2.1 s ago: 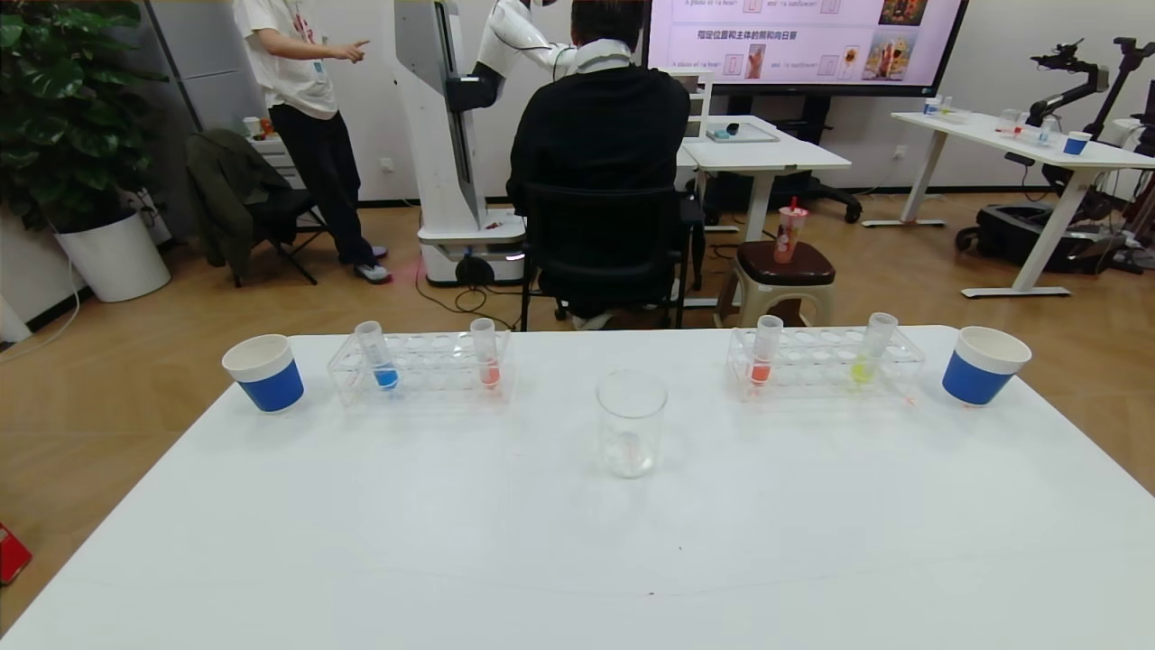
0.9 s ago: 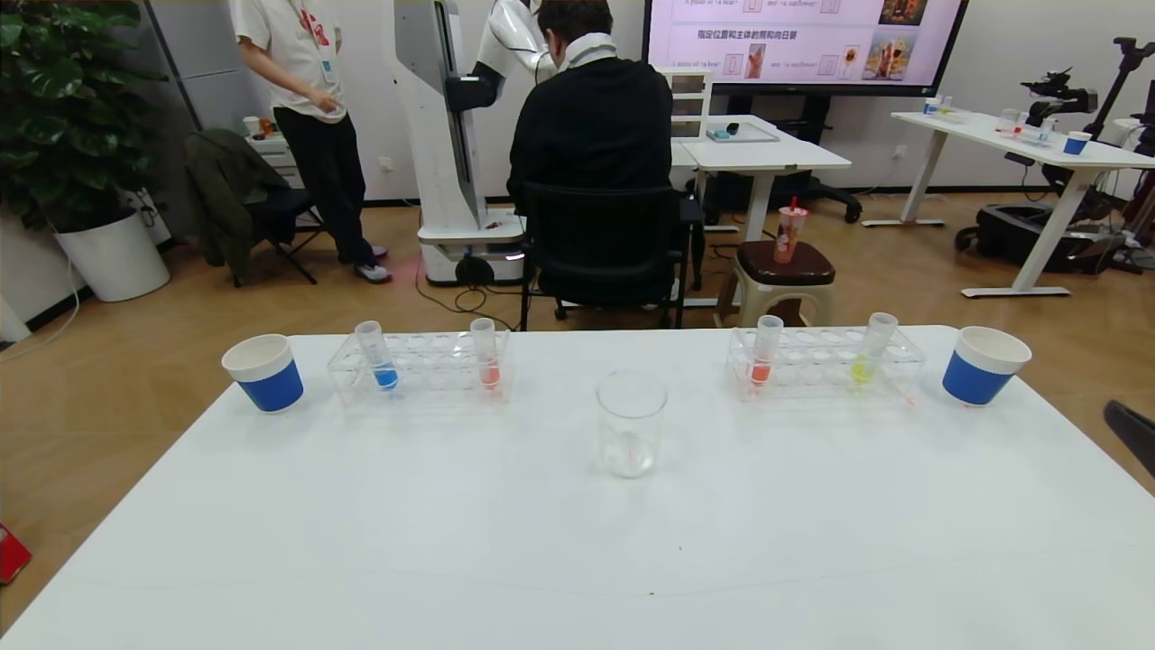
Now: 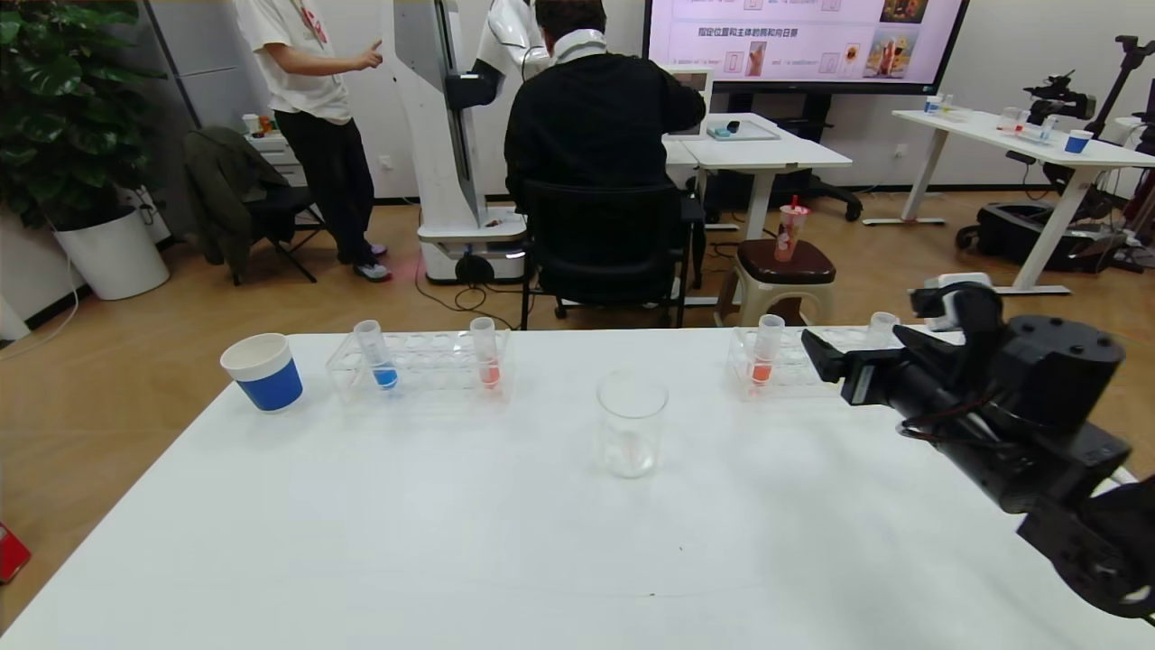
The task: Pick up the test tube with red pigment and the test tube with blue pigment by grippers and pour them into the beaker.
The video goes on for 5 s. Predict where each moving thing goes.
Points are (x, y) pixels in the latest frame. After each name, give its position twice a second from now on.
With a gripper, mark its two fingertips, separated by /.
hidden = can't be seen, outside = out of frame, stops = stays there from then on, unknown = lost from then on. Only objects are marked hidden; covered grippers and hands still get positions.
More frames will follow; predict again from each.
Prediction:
test tube with red pigment: (765, 352) (765, 352) (765, 352) (768, 351) (774, 336) (782, 315) (789, 293) (754, 297) (713, 310) (688, 327) (666, 336)
robot's right gripper: (822, 325)/(908, 324) (752, 325)/(824, 325) (742, 317)/(809, 318) (764, 310)/(778, 311) (767, 306)/(786, 306) (774, 293)/(793, 290) (782, 255)/(802, 252) (741, 253)/(759, 247) (687, 281)/(703, 264) (645, 312)/(658, 291) (624, 325)/(635, 302)

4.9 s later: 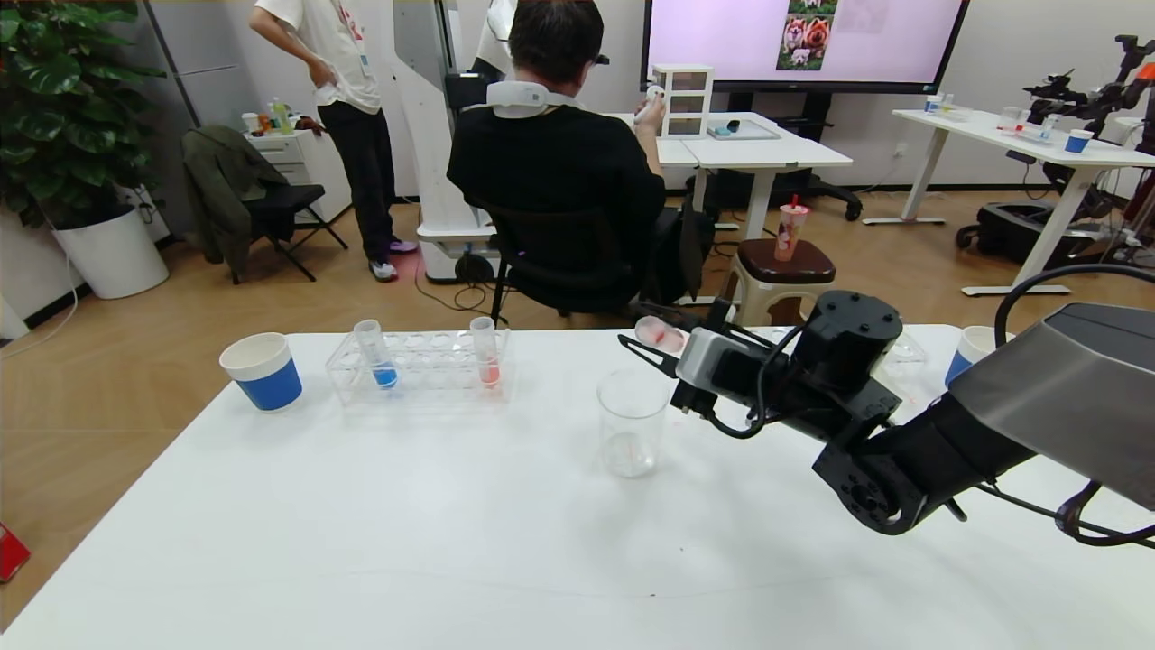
test tube with red pigment: (666, 338) (664, 328) (659, 318) (659, 325) (657, 329) (659, 320) (659, 314) (661, 282) (698, 217) (748, 233) (838, 268)
robot's right gripper: (624, 326)/(635, 303) (630, 325)/(638, 302) (620, 322)/(626, 300) (622, 333)/(626, 314) (620, 339)/(623, 322) (622, 332)/(624, 316) (623, 333)/(624, 321) (621, 299)/(625, 283) (651, 191)/(668, 168) (721, 181)/(746, 173) (763, 257)/(786, 253)

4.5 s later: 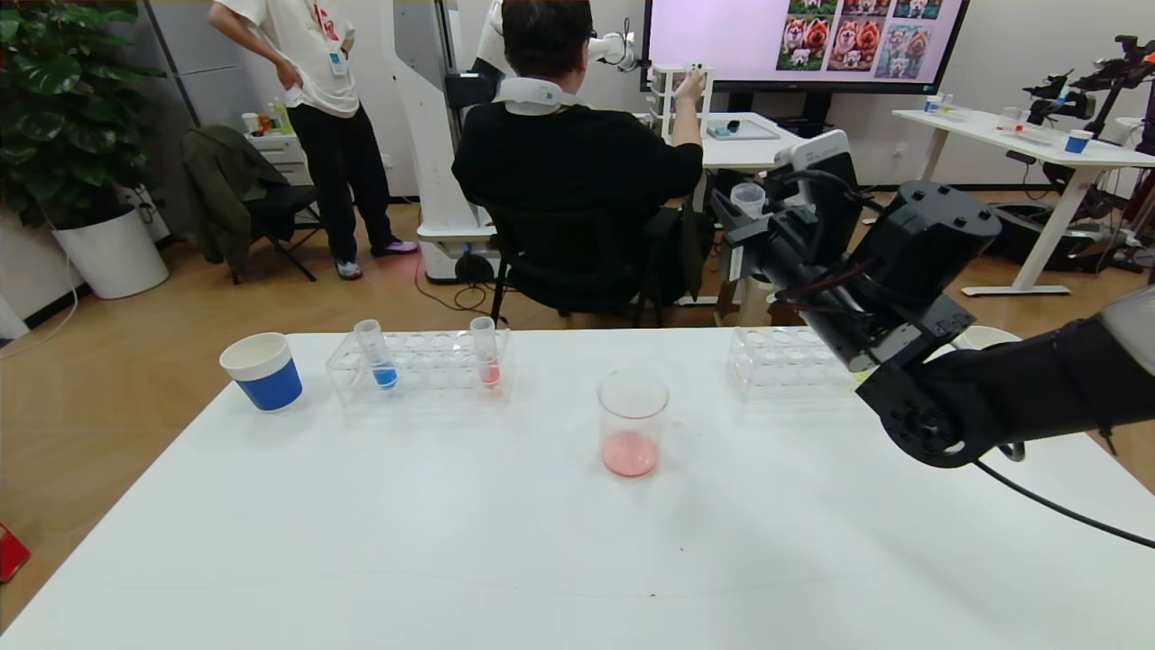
test tube with red pigment: (742, 231) (832, 265) (922, 299) (996, 325) (1002, 313) (1008, 302) (1002, 321) (997, 340) (982, 351) (972, 356) (969, 358)
robot's right gripper: (719, 174)/(744, 166) (760, 253)/(783, 250) (826, 278)/(850, 274) (984, 263)/(1009, 262) (1039, 239)/(1063, 240) (1000, 252)/(1022, 253) (990, 279)/(1010, 281) (993, 293)/(1013, 294) (961, 297)/(1035, 303) (928, 266)/(999, 268) (846, 226)/(917, 229)

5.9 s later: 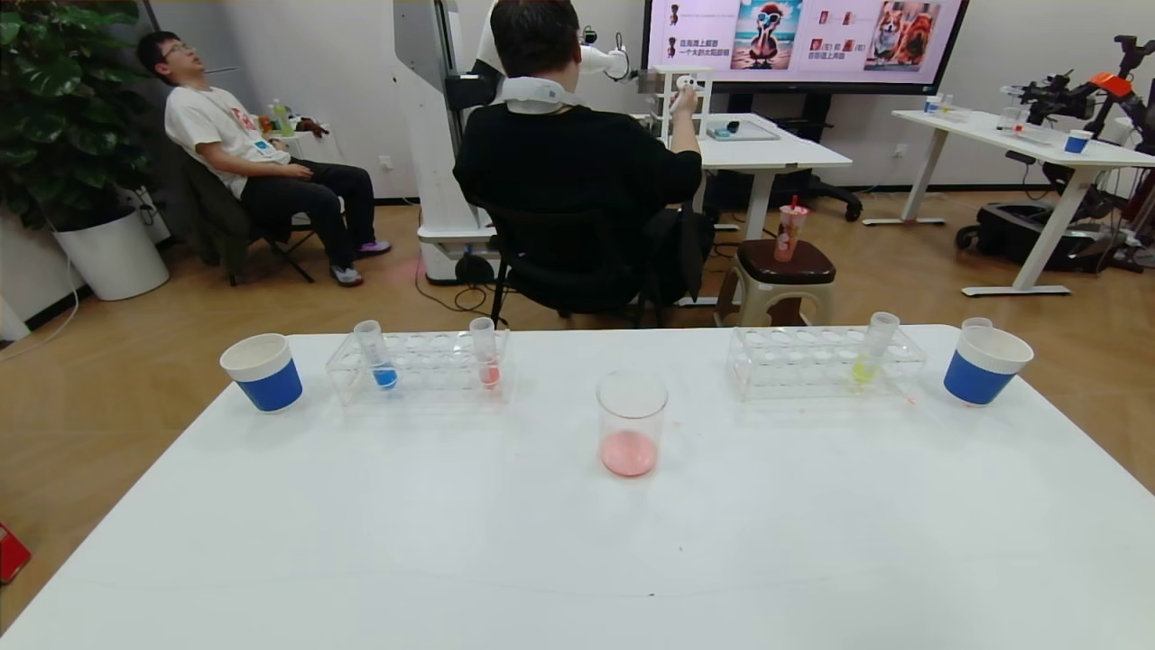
robot's left gripper: outside outside outside outside outside outside outside outside/(85, 445) (162, 326)/(275, 326) (281, 353)/(366, 353) (314, 355)/(390, 353)

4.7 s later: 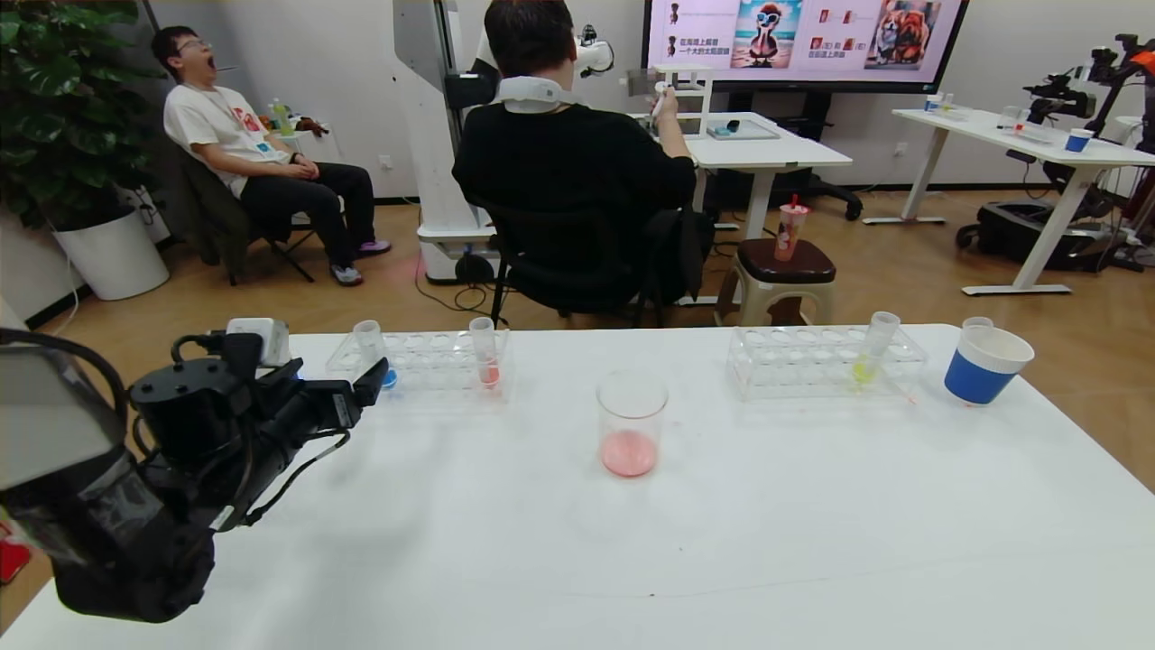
test tube with blue pigment: (377, 358) (377, 358) (377, 358) (377, 358) (377, 358) (377, 358) (377, 358) (375, 358) (363, 331) (356, 302) (460, 246)
robot's left gripper: (303, 366)/(383, 365) (320, 341)/(394, 337) (342, 334)/(412, 330) (341, 339)/(411, 335) (342, 338)/(413, 333) (336, 339)/(407, 332) (348, 336)/(392, 331) (362, 335)/(381, 333) (352, 305)/(371, 303) (349, 272)/(370, 271) (455, 207)/(476, 210)

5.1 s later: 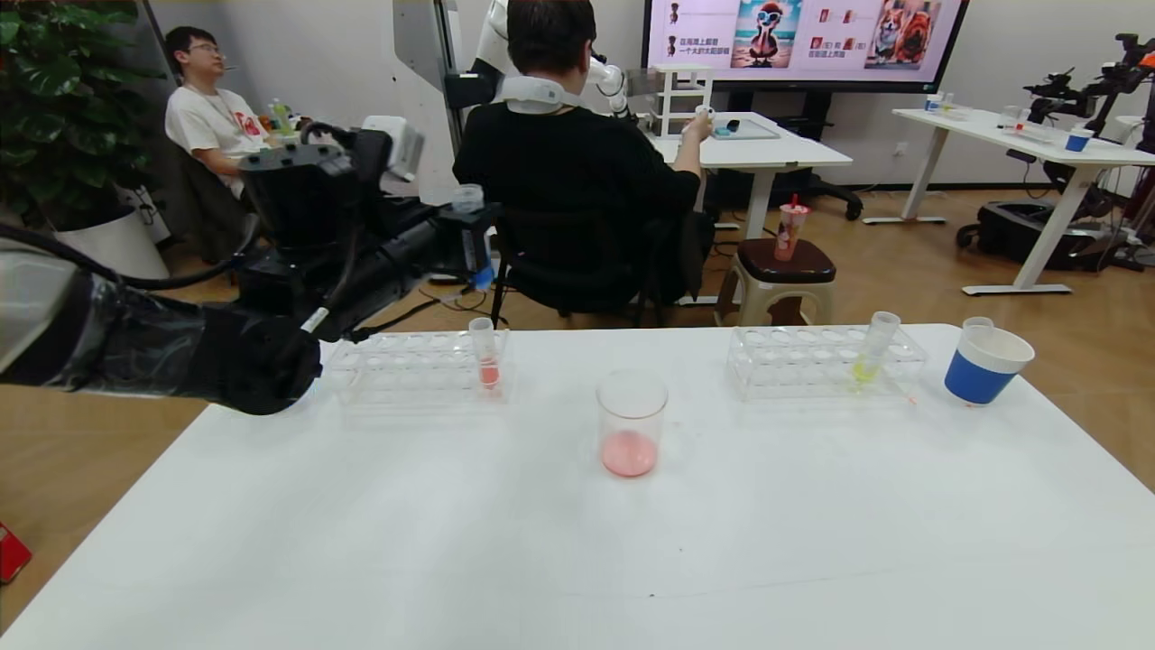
test tube with blue pigment: (475, 238) (539, 267) (570, 286) (576, 286) (603, 312) (615, 324) (612, 335) (605, 329) (600, 315) (599, 306) (605, 299)
robot's left gripper: (480, 205)/(500, 208) (574, 236)/(591, 248) (600, 266)/(612, 287) (611, 259)/(618, 283) (640, 301)/(643, 324) (653, 316)/(655, 338) (646, 333)/(645, 352) (639, 326)/(638, 343) (633, 311)/(630, 326) (633, 312)/(627, 324) (641, 296)/(638, 312)

